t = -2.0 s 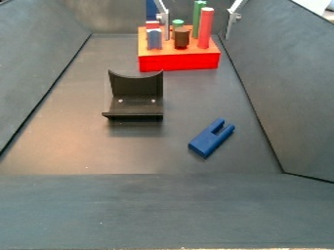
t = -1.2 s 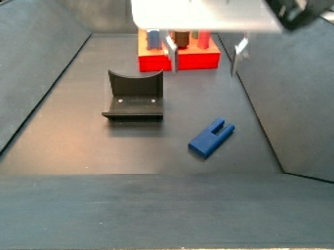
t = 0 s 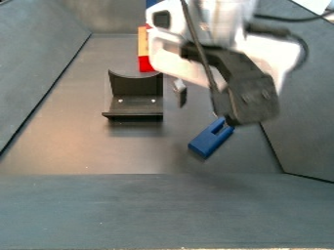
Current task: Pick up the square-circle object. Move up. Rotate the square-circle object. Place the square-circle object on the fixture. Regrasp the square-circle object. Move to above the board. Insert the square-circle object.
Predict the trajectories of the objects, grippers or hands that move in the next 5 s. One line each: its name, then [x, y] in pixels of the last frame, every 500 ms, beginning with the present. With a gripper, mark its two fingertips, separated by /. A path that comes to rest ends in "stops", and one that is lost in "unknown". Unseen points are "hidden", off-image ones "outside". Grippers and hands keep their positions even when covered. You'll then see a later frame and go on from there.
blue two-pronged square-circle block: [211, 138] [211, 138] [211, 138] [211, 138] [211, 137] [211, 136] [210, 133] [211, 121] [210, 106] [204, 87] [205, 84]
gripper: [184, 106]/[224, 122] [201, 117]/[240, 133] [199, 119]/[236, 135] [196, 124]/[231, 141] [207, 130]/[223, 138] [207, 129]/[223, 138] [207, 126]/[223, 134] [211, 114]/[228, 124] [204, 94]/[220, 103] [202, 81]/[219, 90] [205, 77]/[219, 87]

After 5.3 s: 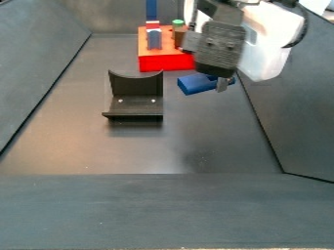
blue two-pronged square-circle block: [205, 82] [206, 79] [206, 78] [206, 77] [208, 76] [211, 75] [213, 76] [213, 85] [211, 96] [209, 103] [210, 110]
gripper: [207, 77]/[218, 88] [210, 77]/[215, 89] [213, 77]/[211, 88] [216, 78]/[208, 87] [219, 79]/[205, 86] [221, 81]/[203, 84] [221, 82]/[202, 82] [221, 93]/[202, 93] [218, 104]/[200, 104] [216, 109]/[199, 110] [216, 113]/[199, 113]

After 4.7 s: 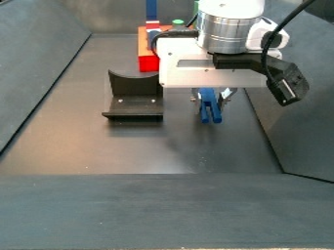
blue two-pronged square-circle block: [209, 104] [210, 114] stops
gripper: [216, 111]/[199, 111] [225, 113]/[188, 114] [228, 99]/[188, 98] [231, 85]/[189, 84] [229, 81]/[192, 89] [223, 78]/[196, 93] [217, 75]/[203, 97] [210, 74]/[211, 99] [204, 74]/[219, 99] [197, 75]/[225, 98] [193, 77]/[230, 95]

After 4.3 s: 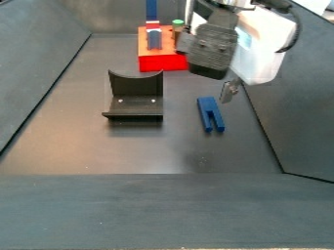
gripper: [200, 74]/[223, 99] [195, 76]/[228, 96] [191, 78]/[231, 93] [189, 83]/[232, 89] [191, 89]/[232, 92] [189, 102]/[229, 104] [188, 110]/[227, 112] [188, 114]/[225, 116] [187, 117]/[225, 118] stops

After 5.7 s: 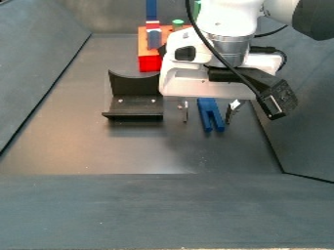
blue two-pronged square-circle block: [210, 114] [210, 114] [210, 114] [208, 106] [210, 93] [212, 81] [214, 68] [218, 52] [209, 31] [196, 18] [177, 13]
gripper: [187, 119]/[224, 120] [187, 119]/[224, 120] [187, 119]/[224, 120] [198, 111]/[215, 112] [199, 99]/[217, 100] [200, 86]/[219, 87] [202, 73]/[222, 75] [205, 57]/[226, 59] [205, 37]/[227, 39] [181, 20]/[201, 20] [163, 14]/[182, 14]

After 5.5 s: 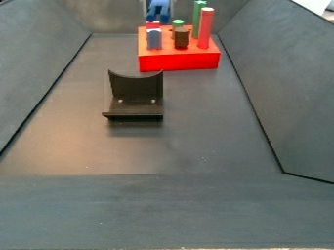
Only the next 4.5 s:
blue two-pronged square-circle block: [159, 9] [150, 20] [141, 32] [136, 50] [137, 71] [136, 80] [136, 89] stops
gripper: [149, 15]/[168, 16] [136, 30]/[158, 30] [126, 32]/[148, 31] [126, 56]/[146, 56] [128, 84]/[145, 83] [127, 100]/[143, 99] [113, 90]/[152, 88] [109, 66]/[151, 64] [107, 41]/[150, 38] [110, 9]/[153, 5]

